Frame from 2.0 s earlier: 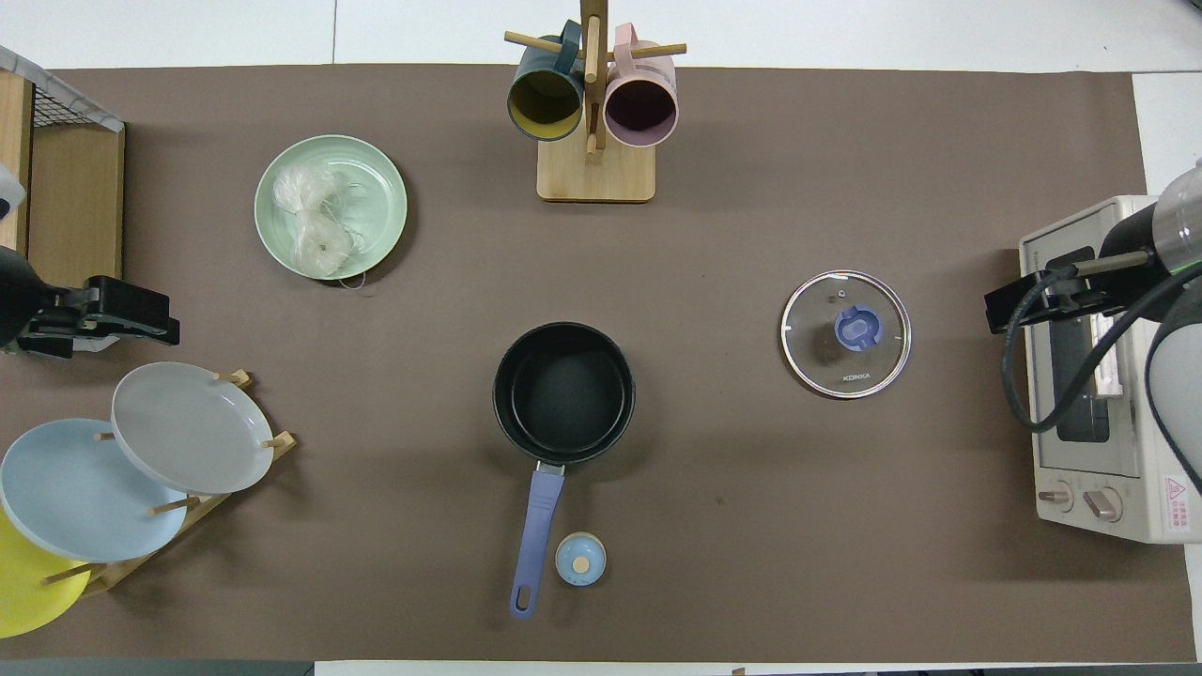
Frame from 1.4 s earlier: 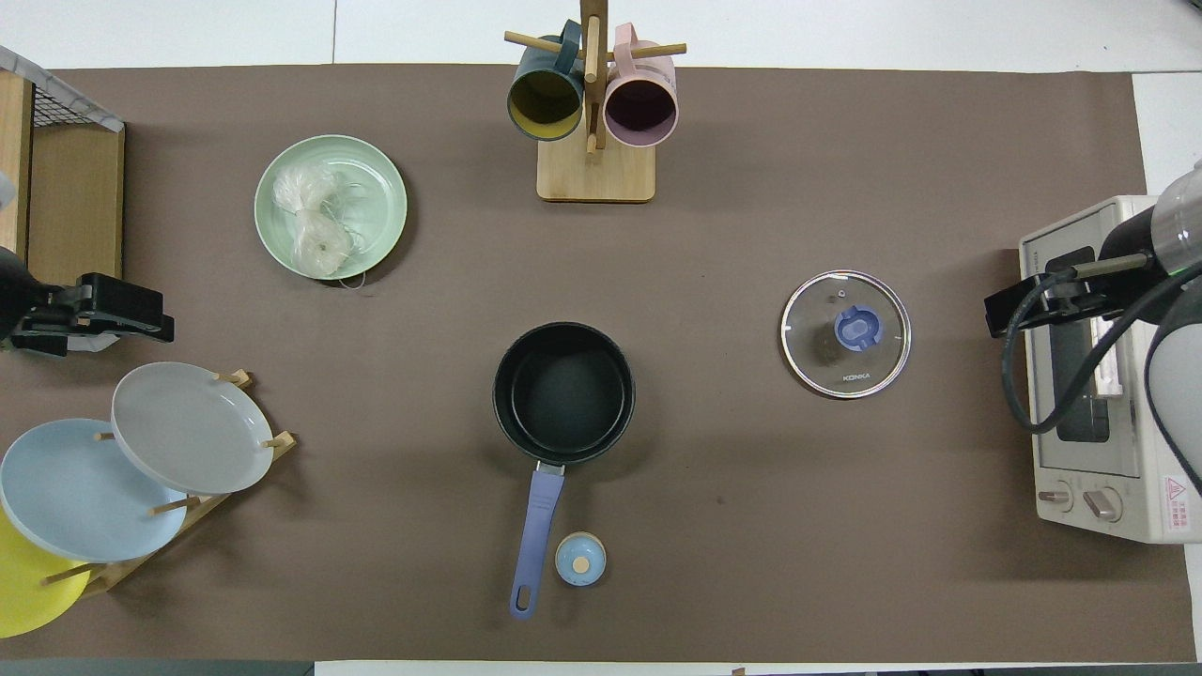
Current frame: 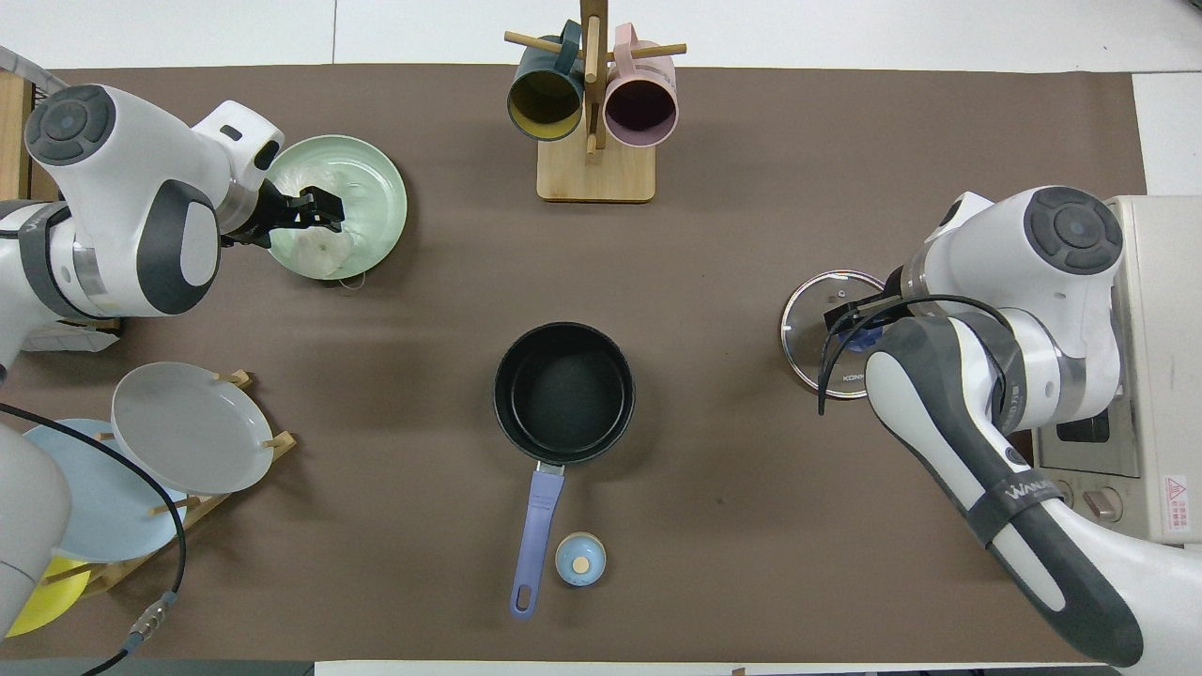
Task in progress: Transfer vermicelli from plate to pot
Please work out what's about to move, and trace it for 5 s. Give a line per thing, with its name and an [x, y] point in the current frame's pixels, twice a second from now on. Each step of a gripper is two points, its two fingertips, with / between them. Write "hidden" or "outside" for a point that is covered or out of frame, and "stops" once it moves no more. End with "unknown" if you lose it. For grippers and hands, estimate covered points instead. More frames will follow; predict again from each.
white vermicelli bundle: [314, 216] [314, 216] [311, 204] [331, 195] [463, 288] [594, 414] [586, 427] [578, 414] [573, 403] [571, 396] hidden
glass lid with blue knob: [845, 334] [845, 334] [845, 334] [845, 334] [850, 325] [861, 306] [858, 296] [850, 296] [793, 303] [676, 338] [584, 376]
robot's left gripper: [331, 221]/[266, 236] [348, 220]/[285, 234] [330, 218]/[304, 224] [305, 184]/[295, 188] [470, 284]/[458, 290] [601, 425]/[590, 429] [583, 419]/[573, 423] [575, 404]/[561, 409] [538, 352]/[467, 378] [351, 309]/[265, 342] [182, 309]/[91, 324]
robot's right gripper: [906, 306]/[839, 323] [894, 312]/[830, 331] [890, 320]/[828, 339] [885, 319]/[828, 340] [877, 318]/[835, 334] [903, 286]/[856, 303] [894, 282]/[845, 300] [887, 281]/[838, 299] [867, 282]/[815, 297] [687, 343]/[629, 348] [618, 370]/[564, 371]

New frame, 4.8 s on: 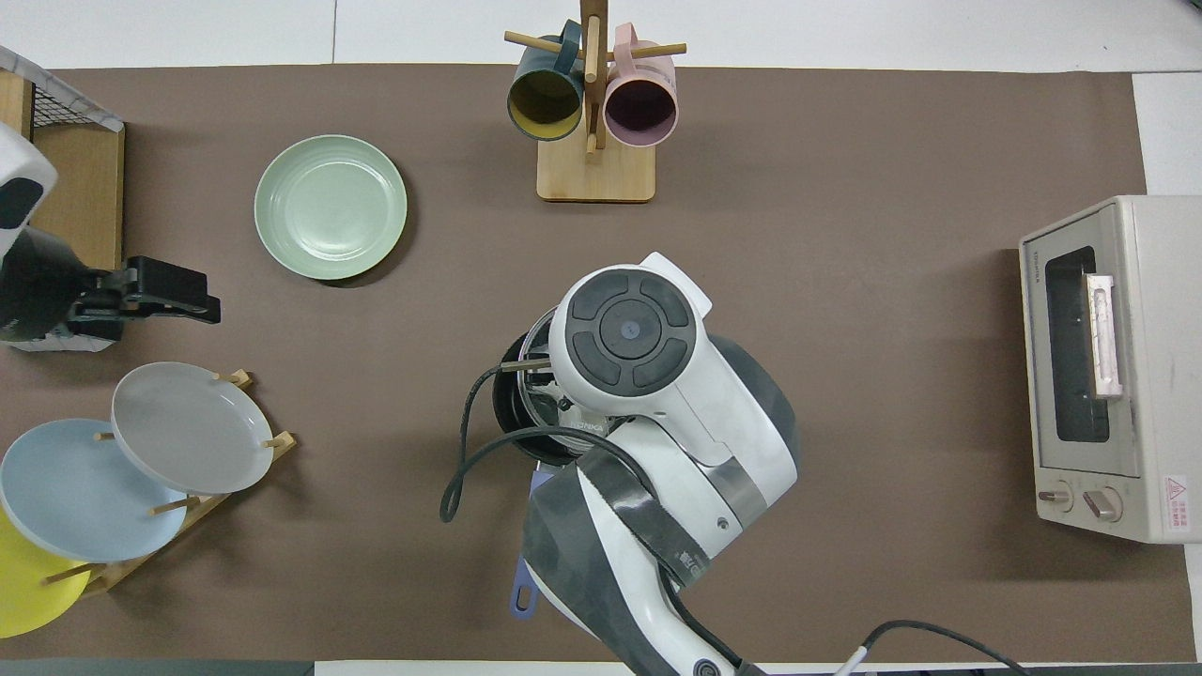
glass lid with blue knob: [594, 372] [571, 383] hidden hidden hidden hidden hidden hidden hidden [563, 392] [563, 392]
robot's left gripper: [210, 308]/[116, 326] [183, 322]/[88, 332] [180, 336]/[79, 345] [197, 329]/[99, 338] [181, 318]/[81, 327] stops
robot's right gripper: [627, 371]/[571, 373] [600, 365]/[548, 366] [589, 375]/[538, 375] [590, 384]/[539, 384] [590, 385]/[539, 384] [583, 392]/[531, 390] [583, 392]/[532, 390] [589, 395]/[538, 393] [609, 383]/[538, 378] [764, 302]/[679, 296] [992, 308]/[888, 306]

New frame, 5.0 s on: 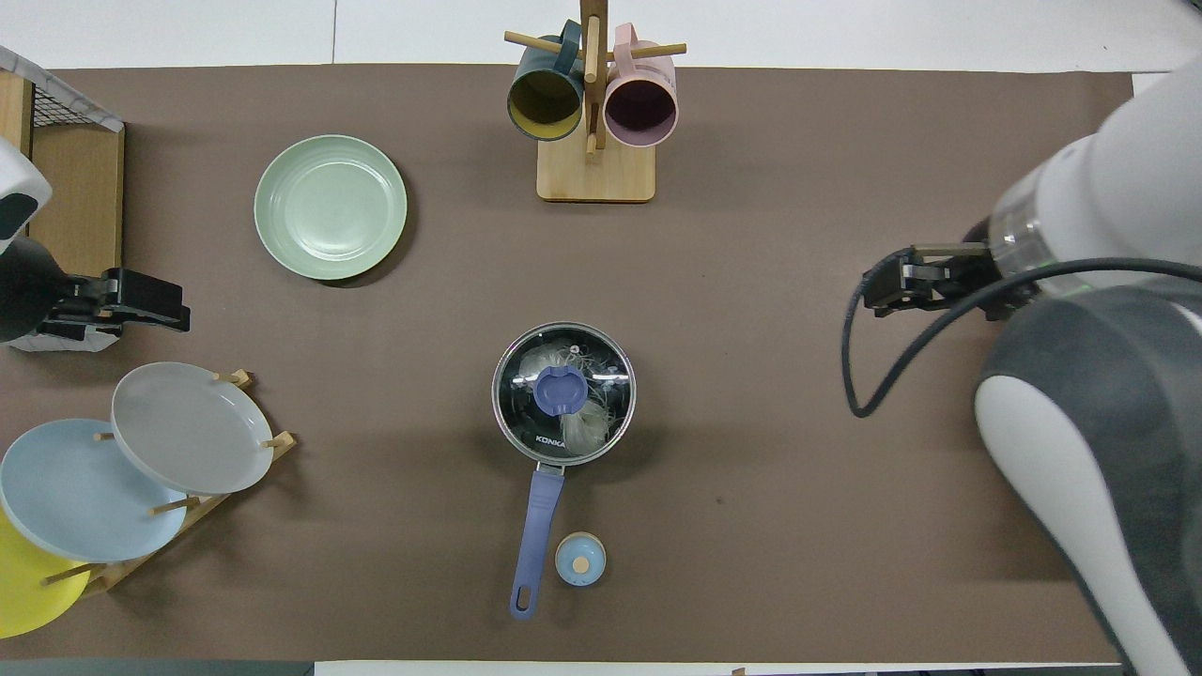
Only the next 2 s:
robot's right gripper: [996, 309]/[892, 307] [1073, 317]/[967, 311] [1084, 312]/[979, 305] [1100, 311]/[995, 304] [1113, 306]/[1005, 299]

